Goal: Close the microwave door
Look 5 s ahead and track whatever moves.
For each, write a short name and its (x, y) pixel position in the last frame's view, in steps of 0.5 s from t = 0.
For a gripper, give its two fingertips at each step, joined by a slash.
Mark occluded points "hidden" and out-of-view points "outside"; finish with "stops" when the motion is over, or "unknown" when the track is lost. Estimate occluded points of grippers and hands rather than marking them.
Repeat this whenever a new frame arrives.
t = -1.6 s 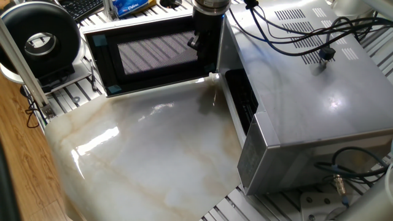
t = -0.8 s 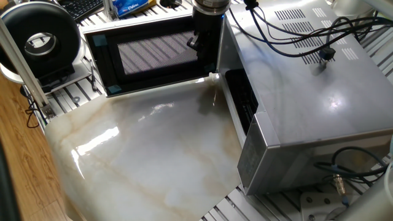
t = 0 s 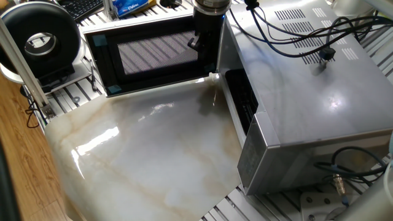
gripper: (201, 57)/(201, 57) (195, 55)/(195, 55) (192, 53)/(193, 52) (196, 55)/(196, 55) (198, 55)/(198, 55) (201, 52)/(201, 51) (204, 38)/(204, 38) (204, 26)/(204, 26) (200, 20)/(200, 20) (197, 19)/(198, 19) (197, 18)/(197, 18)

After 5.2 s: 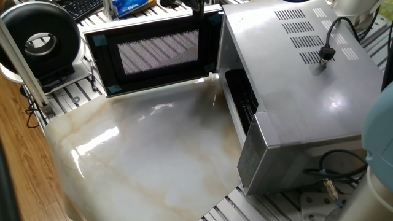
gripper: (197, 18)/(197, 18) (196, 18)/(196, 18) (195, 19)/(196, 19) (188, 19)/(188, 19) (179, 16)/(179, 15) (160, 11)/(161, 11) (152, 13)/(152, 12) (150, 13)/(151, 12) (144, 12)/(145, 12) (136, 14)/(136, 14) (129, 19)/(130, 19)

